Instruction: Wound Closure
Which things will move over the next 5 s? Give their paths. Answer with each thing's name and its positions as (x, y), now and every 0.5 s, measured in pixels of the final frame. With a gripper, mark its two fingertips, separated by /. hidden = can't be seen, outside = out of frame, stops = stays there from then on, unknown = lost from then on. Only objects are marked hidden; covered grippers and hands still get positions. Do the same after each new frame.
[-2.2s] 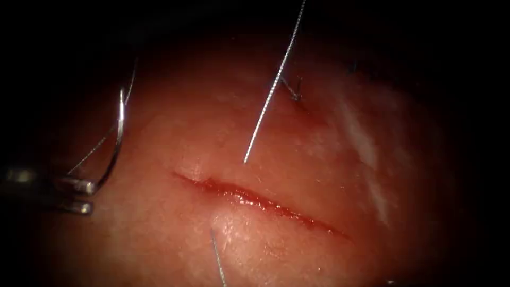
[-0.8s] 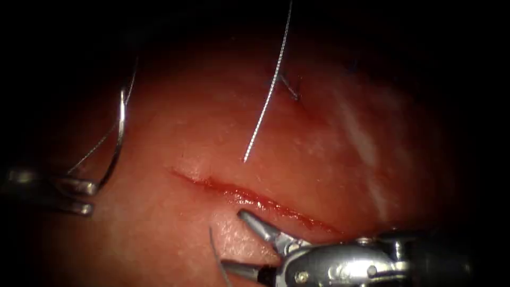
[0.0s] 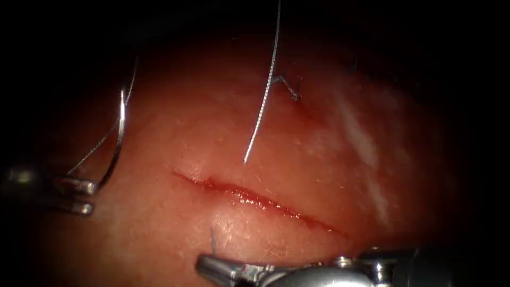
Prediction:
curved metal needle: (119, 143) (119, 143) (119, 142) (132, 118) (155, 79) (167, 70) (172, 81) (177, 92) stops
braided suture thread: (248, 150) (247, 154) (246, 159) (245, 160) (245, 160) (245, 160) (245, 160) (245, 160) (245, 160) (245, 160) (242, 165)
left gripper: (96, 187)/(92, 209) (97, 186)/(92, 208) (97, 185)/(93, 206) (121, 155)/(119, 174) (160, 106)/(162, 120) (179, 124)/(173, 142) (185, 186)/(162, 215) (190, 249)/(151, 286) (249, 269)/(212, 286) (226, 275)/(225, 285) (224, 246)/(222, 257)
right gripper: (199, 258)/(197, 268) outside outside outside outside outside outside (349, 208)/(323, 268) (347, 214)/(320, 273) (347, 217)/(320, 277) (259, 181)/(238, 240)

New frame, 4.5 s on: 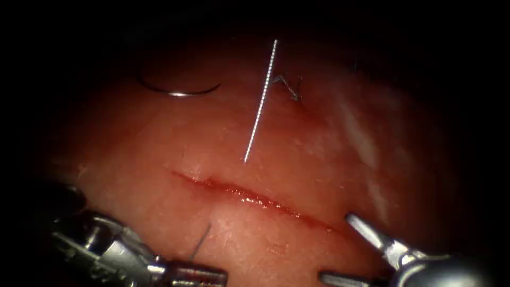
braided suture thread: (245, 160) (242, 165) (239, 170) (239, 171) (239, 171) (233, 173) (226, 176) (219, 179) (214, 187) (214, 187) (205, 183)
left gripper: (226, 275)/(225, 285) (224, 246)/(222, 257) (220, 251)/(217, 261) (220, 261)/(216, 272) (220, 265)/(216, 276) (225, 248)/(216, 280) (231, 227)/(215, 283) (237, 206)/(215, 286) (241, 227)/(216, 286) (248, 259)/(239, 284) (221, 247)/(219, 259)
right gripper: (347, 217)/(320, 277) (259, 181)/(238, 240) (201, 187)/(192, 241) (185, 198)/(182, 251) (172, 225)/(171, 246) (178, 214)/(176, 225) (188, 191)/(186, 201) (198, 168)/(195, 177) (196, 170)/(194, 179) (196, 169)/(194, 179) (202, 176)/(201, 187)

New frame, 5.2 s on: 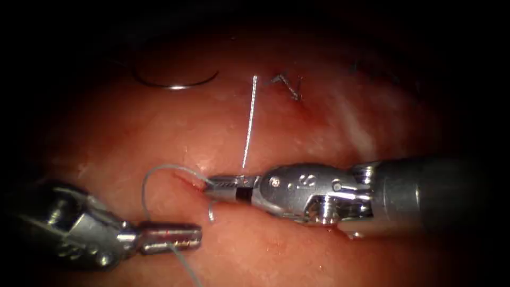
braided suture thread: (199, 180) (187, 174) (191, 171) (207, 168) (213, 169) (219, 175) (215, 178) (216, 183) (221, 188) (225, 179) (226, 179)
left gripper: (201, 231)/(200, 243) (164, 226)/(163, 239) (177, 226)/(175, 241) (202, 191)/(201, 203) (215, 194)/(214, 205) (228, 209)/(226, 221) (225, 232)/(223, 245) (228, 208)/(225, 221) (234, 145)/(232, 159) (247, 116)/(245, 128) (254, 104)/(252, 115)
right gripper: (206, 181)/(205, 192) (264, 162)/(249, 215) (214, 119)/(213, 127) (192, 148)/(190, 157) (171, 140)/(170, 149) (166, 126)/(156, 161) (167, 126)/(156, 171) (166, 145)/(155, 190) (165, 169)/(154, 214) (165, 168)/(154, 214) (172, 174)/(161, 220)

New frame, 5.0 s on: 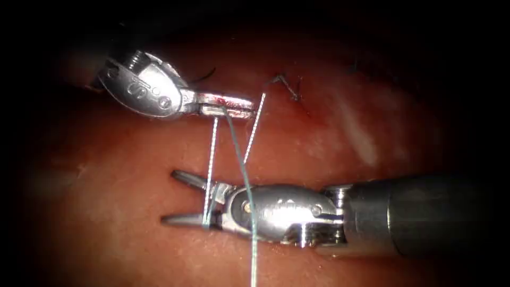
braided suture thread: (226, 179) (219, 183) (213, 186) (214, 191) (216, 195) (222, 194) (227, 195) (230, 197) (235, 198) (241, 198) (243, 197)
left gripper: (254, 104)/(252, 115) (237, 112)/(235, 122) (220, 119)/(219, 129) (205, 141)/(203, 151) (196, 169)/(193, 181) (213, 189)/(211, 199) (229, 197)/(227, 207) (228, 200)/(226, 210) (231, 200)/(229, 210) (240, 197)/(238, 208) (243, 183)/(240, 194)
right gripper: (172, 174)/(161, 220) (175, 170)/(165, 214) (177, 167)/(168, 208) (185, 163)/(178, 201) (198, 157)/(190, 192) (206, 149)/(194, 182) (210, 143)/(191, 185) (223, 136)/(200, 181) (238, 136)/(214, 176) (250, 142)/(224, 176) (264, 142)/(234, 170)

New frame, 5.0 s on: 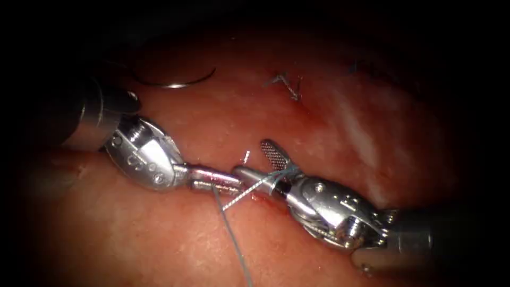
braided suture thread: (243, 197) (233, 198) (235, 206) (231, 207) (222, 193) (214, 170) (235, 156) (252, 155) (232, 153) (219, 143) (201, 152)
left gripper: (243, 183)/(240, 194) (245, 182)/(241, 194) (236, 186)/(233, 198) (223, 170)/(220, 182) (220, 125)/(218, 135) (229, 68)/(227, 77) (255, 33)/(253, 42) (254, 34)/(252, 43) (210, 46)/(209, 56) (143, 68)/(143, 80) (123, 138)/(122, 150)
right gripper: (264, 142)/(234, 170) (238, 146)/(218, 174) (222, 175)/(218, 182) (230, 181)/(226, 189) (218, 194)/(213, 202) (195, 212)/(191, 220) (187, 225)/(182, 233) (202, 220)/(180, 251) (245, 219)/(212, 268) (285, 192)/(254, 241) (284, 146)/(255, 187)

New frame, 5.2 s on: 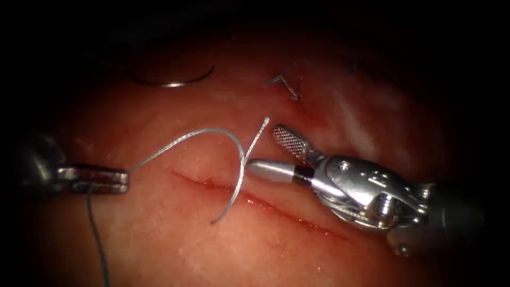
braided suture thread: (189, 163) (189, 163) (189, 163) (190, 163) (193, 163) (196, 162) (199, 161) (206, 161) (215, 160) (224, 160) (224, 162)
left gripper: (129, 176)/(127, 189) (131, 179)/(130, 191) (134, 181)/(133, 194) (135, 181)/(134, 194) (139, 181)/(137, 193) (143, 180)/(141, 192) (147, 177)/(146, 190) (159, 171)/(158, 184) (175, 164)/(174, 176) (190, 161)/(188, 173) (189, 170)/(188, 181)
right gripper: (276, 129)/(247, 165) (269, 127)/(243, 161) (261, 125)/(238, 156) (249, 127)/(240, 141) (248, 109)/(245, 117) (254, 86)/(252, 94) (259, 72)/(256, 79) (266, 86)/(259, 108) (275, 118)/(262, 164) (267, 137)/(248, 203) (201, 132)/(189, 195)

